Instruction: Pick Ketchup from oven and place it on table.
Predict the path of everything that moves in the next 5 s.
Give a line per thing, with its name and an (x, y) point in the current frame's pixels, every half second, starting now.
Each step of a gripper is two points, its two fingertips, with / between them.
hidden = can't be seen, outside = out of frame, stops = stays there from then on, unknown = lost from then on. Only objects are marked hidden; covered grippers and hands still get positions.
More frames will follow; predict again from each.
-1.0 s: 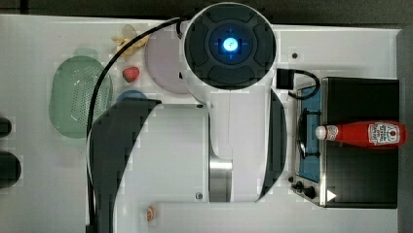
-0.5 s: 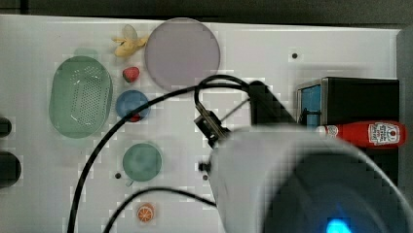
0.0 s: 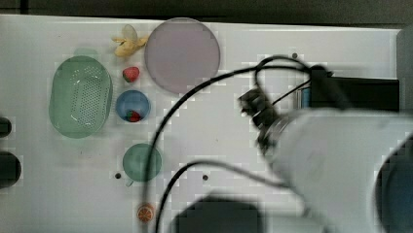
red ketchup bottle: hidden hidden hidden hidden (362, 133) (357, 130) (353, 128) (350, 127) hidden hidden hidden
gripper: (279, 155)/(251, 111) (341, 150)/(329, 109) (387, 146)/(383, 108) (388, 149)/(388, 115) (381, 149)/(381, 116) (375, 150)/(377, 126) (382, 143)/(383, 119) (360, 121)/(356, 93) (279, 84)/(265, 55) (239, 100)/(222, 78) (221, 115)/(205, 96)

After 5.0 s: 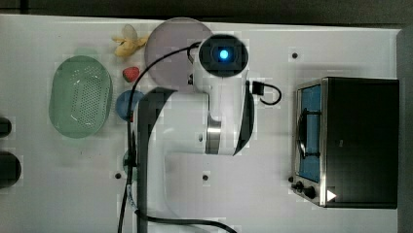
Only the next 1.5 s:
red ketchup bottle: hidden (204, 134) (205, 143) hidden
gripper: (221, 114)/(205, 95) (227, 136)/(214, 118) (228, 144)/(213, 125) (223, 139)/(205, 116)

